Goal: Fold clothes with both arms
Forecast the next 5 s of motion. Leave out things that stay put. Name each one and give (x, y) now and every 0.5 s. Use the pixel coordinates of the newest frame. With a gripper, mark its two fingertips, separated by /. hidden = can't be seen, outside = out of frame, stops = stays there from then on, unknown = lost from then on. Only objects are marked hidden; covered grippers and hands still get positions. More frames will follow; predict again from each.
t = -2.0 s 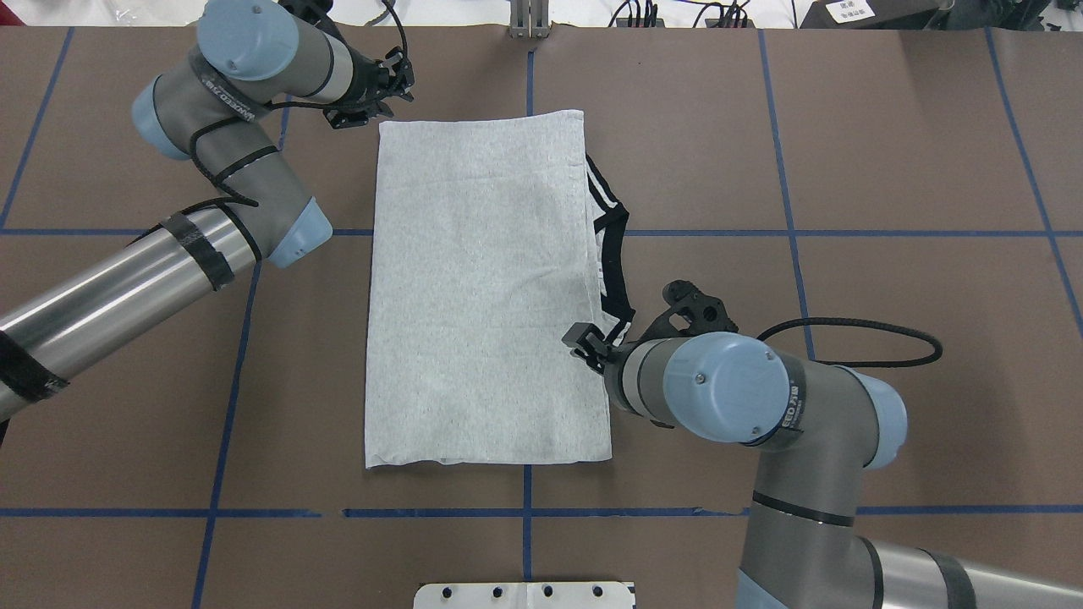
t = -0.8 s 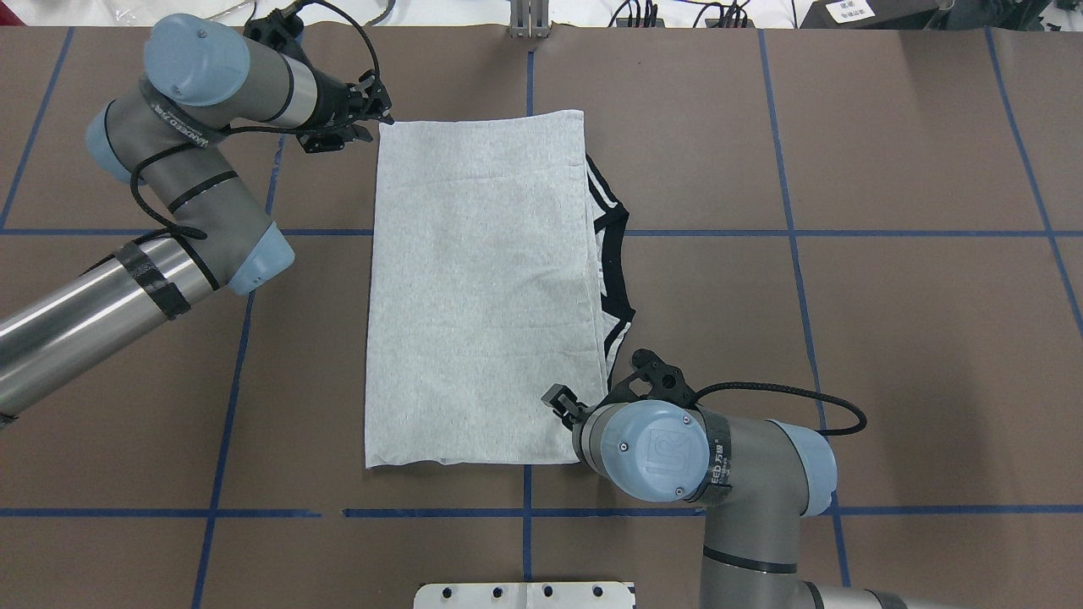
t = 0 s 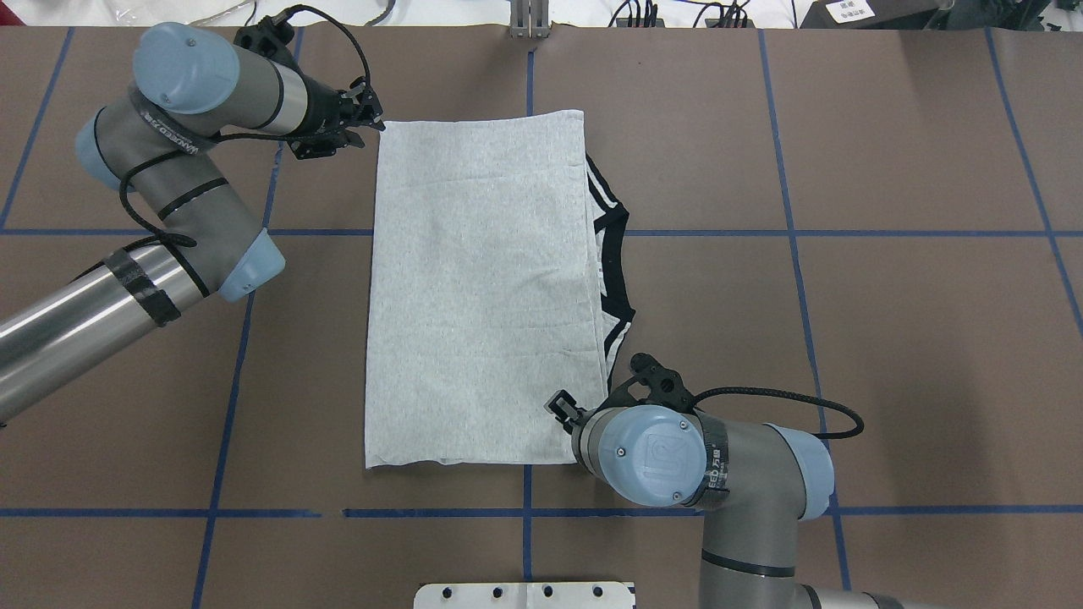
grey shirt with black stripes: (491, 291) (491, 291) (491, 291) (494, 298) (496, 304) (499, 311) (499, 311) (499, 311) (499, 314) (505, 319) (515, 333)
robot's left gripper: (360, 144)/(379, 129) (354, 147)/(374, 132) (353, 148)/(372, 133) (362, 197)/(380, 178) (378, 332)/(398, 308) (368, 452)/(393, 424) (367, 488)/(394, 458) (369, 495)/(394, 467) (370, 503)/(392, 478) (383, 494)/(384, 492) (408, 501)/(409, 500)
robot's right gripper: (565, 415)/(605, 453) (570, 417)/(597, 446) (574, 417)/(577, 421) (576, 412)/(579, 416) (581, 437)/(583, 440) (585, 442)/(587, 446) (585, 443)/(588, 447) (584, 444)/(587, 448) (581, 446)/(584, 449) (583, 445)/(586, 448) (617, 461)/(620, 465)

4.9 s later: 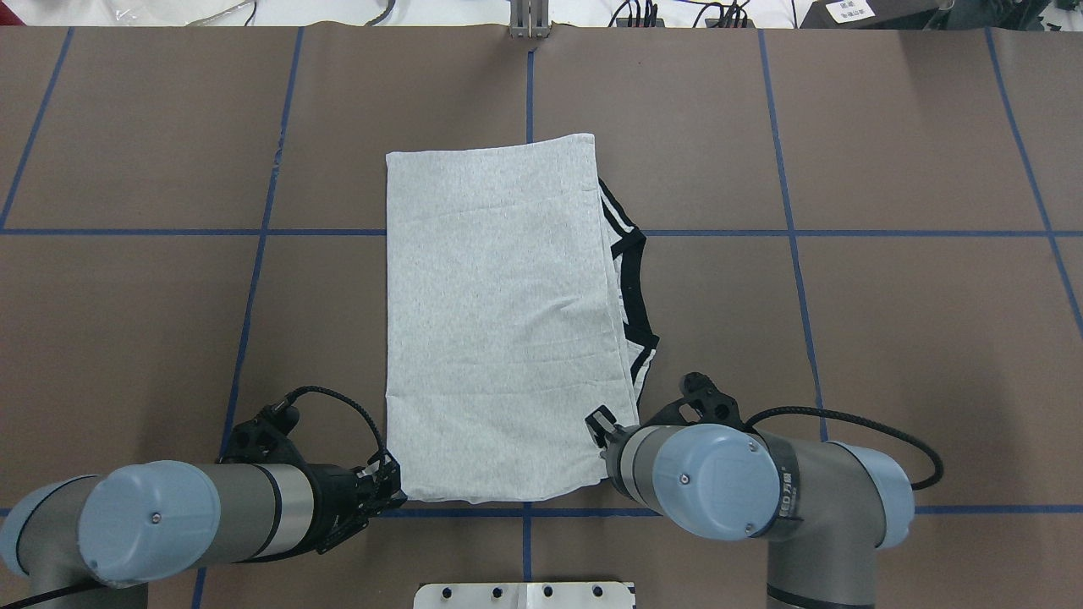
grey shirt with black stripes: (511, 323) (532, 373) (547, 396) (547, 347) (548, 321) (548, 307) (551, 292) stops
robot's left gripper: (401, 497)/(402, 496) (423, 519)/(425, 518) (430, 525)/(432, 524) (456, 414)/(457, 413) (437, 285)/(438, 284) (438, 248)/(439, 247) (430, 224)/(432, 222) (382, 175)/(406, 156) (339, 168)/(373, 155) (200, 132)/(240, 138) (0, 92)/(57, 118)
robot's right gripper: (608, 453)/(611, 457) (634, 516)/(637, 520) (645, 540)/(648, 545) (638, 442)/(641, 446) (635, 325)/(638, 328) (615, 261)/(618, 264) (617, 220)/(626, 230) (649, 126)/(688, 159) (735, 109)/(785, 141) (902, 121)/(960, 135) (1053, 137)/outside

